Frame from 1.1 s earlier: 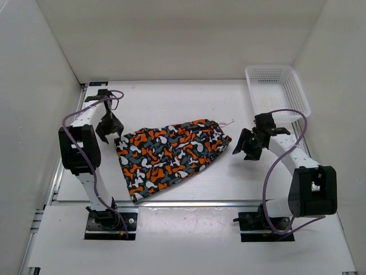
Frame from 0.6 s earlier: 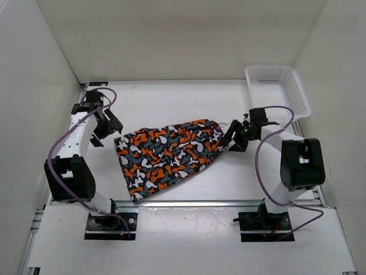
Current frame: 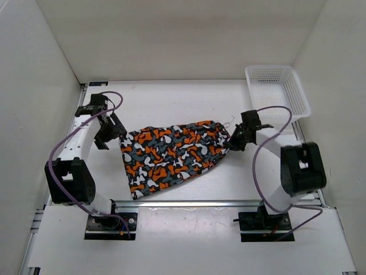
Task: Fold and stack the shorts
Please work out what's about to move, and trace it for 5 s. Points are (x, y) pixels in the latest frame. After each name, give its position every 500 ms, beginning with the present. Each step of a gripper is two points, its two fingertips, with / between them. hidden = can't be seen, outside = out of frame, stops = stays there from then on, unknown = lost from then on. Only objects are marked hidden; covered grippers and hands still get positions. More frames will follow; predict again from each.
orange camouflage shorts: (171, 156) (195, 153) (187, 150) (180, 152) (177, 152) (177, 152) (177, 152) (176, 151) (177, 152) (179, 154) (180, 154)
robot's left gripper: (109, 148)/(124, 138) (140, 155)/(140, 155) (151, 155)/(151, 155) (150, 154)/(150, 154) (142, 147)/(143, 146) (143, 136)/(152, 133) (158, 146)/(166, 145) (162, 144)/(162, 143) (157, 142)/(158, 142) (150, 146)/(164, 143) (157, 138)/(157, 138)
robot's right gripper: (226, 147)/(226, 147) (251, 150)/(251, 150) (221, 123)/(221, 123) (174, 146)/(175, 146) (155, 154)/(166, 148) (190, 148)/(195, 147) (192, 169)/(204, 165) (193, 166)/(203, 164) (207, 161)/(207, 161) (214, 167)/(220, 168) (199, 155)/(199, 155)

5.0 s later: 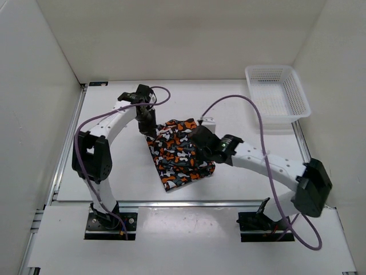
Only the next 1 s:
orange camouflage shorts: (180, 154) (180, 149) (182, 136)
robot's left gripper: (157, 138)/(157, 138) (159, 147)/(159, 147) (157, 121)/(171, 118)
robot's right gripper: (199, 155)/(199, 155) (198, 164)/(198, 164) (189, 144)/(200, 147)

